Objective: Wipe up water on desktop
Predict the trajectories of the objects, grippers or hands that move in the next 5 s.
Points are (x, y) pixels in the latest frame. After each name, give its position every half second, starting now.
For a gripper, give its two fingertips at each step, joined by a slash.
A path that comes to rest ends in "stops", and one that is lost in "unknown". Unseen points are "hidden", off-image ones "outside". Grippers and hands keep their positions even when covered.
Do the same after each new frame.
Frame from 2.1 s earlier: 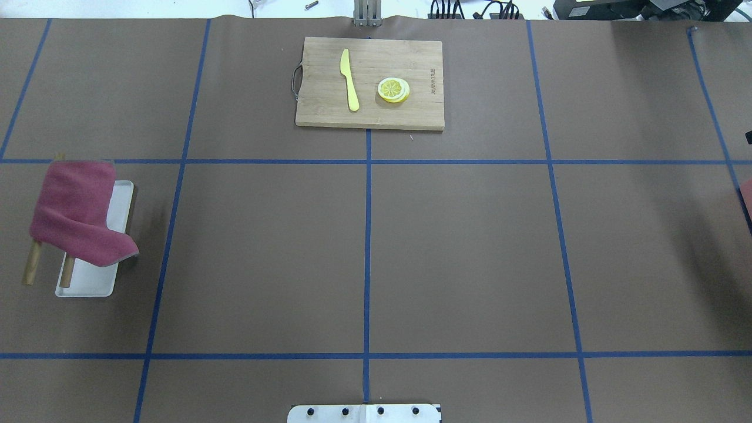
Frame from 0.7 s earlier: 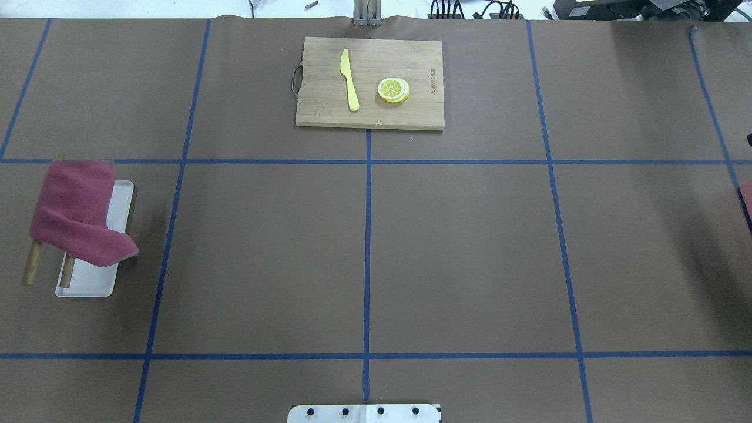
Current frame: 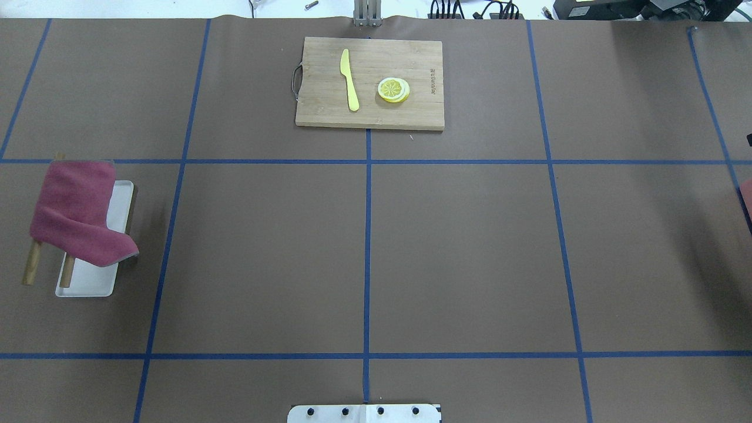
pink cloth: (80, 214) (80, 214) (80, 214) (80, 214) (80, 214) (80, 214) (80, 214) (80, 214) (80, 214) (80, 214) (90, 199)
robot's left gripper: outside outside outside/(34, 137) (26, 161)/(63, 158) (19, 184)/(51, 181) (20, 189)/(51, 186) (24, 192)/(52, 190) (29, 194)/(53, 192) (39, 195)/(47, 194) stops

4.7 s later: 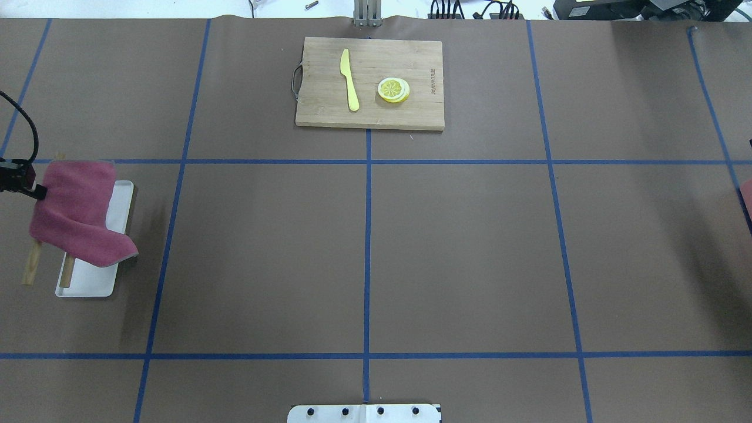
pink cloth: (80, 214) (99, 185) (119, 157) (139, 129) (212, 106) (274, 91) (298, 92) (321, 93) (340, 95) (345, 102) (351, 115)
robot's left gripper: (43, 194)/(43, 194) (45, 193)/(46, 193) (55, 165)/(55, 165) (105, 109)/(105, 109) (197, 73)/(198, 73) (260, 45)/(260, 44) (302, 39)/(302, 38) (323, 48)/(324, 47) (328, 52)/(328, 52) (332, 60)/(333, 60) (341, 78)/(341, 77)
robot's right gripper: outside (751, 146)/outside (749, 144)/outside (710, 137)/(751, 131) (630, 124)/(670, 122) (563, 130)/(603, 130) (461, 154)/(503, 155) (390, 185)/(435, 180) (363, 180)/(410, 167) (363, 165)/(412, 147) (356, 161)/(406, 143)

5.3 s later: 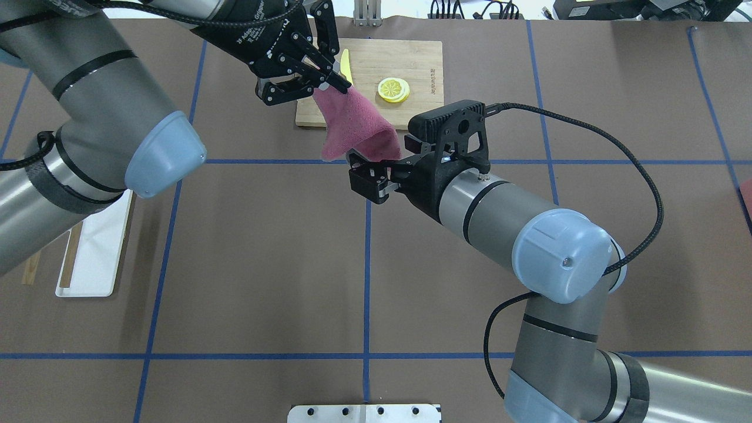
pink cloth: (356, 125) (358, 131) (353, 133) (352, 133) (358, 137) (393, 139) (449, 141) (459, 165) (477, 186) (501, 206) (525, 225)
robot's left gripper: (345, 88)/(345, 87) (347, 95)/(347, 94) (346, 96)/(346, 95) (344, 97)/(344, 96) (336, 99)/(344, 86) (270, 70)/(298, 23) (184, 43)/outside (149, 34)/outside (127, 17)/outside (118, 13)/outside (117, 13)/outside
robot's right gripper: (352, 157)/(402, 140) (350, 158)/(386, 146) (357, 153)/(371, 148) (363, 150)/(364, 150) (367, 147)/(368, 147) (399, 135)/(400, 134) (460, 142)/(461, 142) (459, 171)/(461, 171) (459, 209)/(460, 209) (492, 228)/(494, 228) (554, 226)/(555, 226)

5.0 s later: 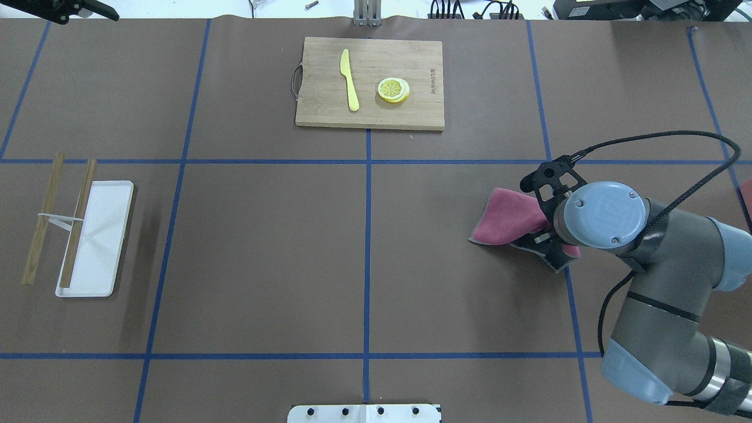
pink cloth: (525, 226) (561, 219) (547, 219) (488, 241) (453, 247) (460, 244) (514, 234) (571, 226) (599, 201) hidden hidden
robot's right gripper: (556, 226)/(556, 226) (599, 217)/(600, 216) (534, 226)/(535, 225) (471, 250)/(472, 250) (439, 248)/(440, 248) (482, 248)/(483, 248) (542, 242)/(543, 242) (588, 238)/(590, 237) (646, 176)/(647, 175) outside outside

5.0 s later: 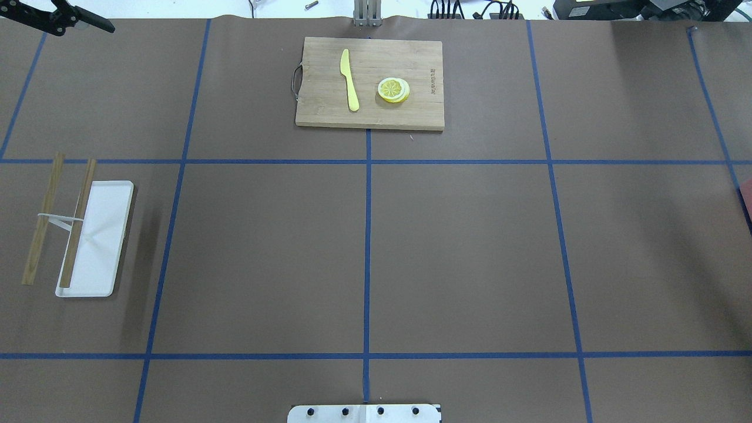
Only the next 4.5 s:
robot's left gripper: (113, 25)/outside (114, 24)/outside (113, 24)/outside (109, 26)/outside (43, 23)/outside outside outside outside outside outside

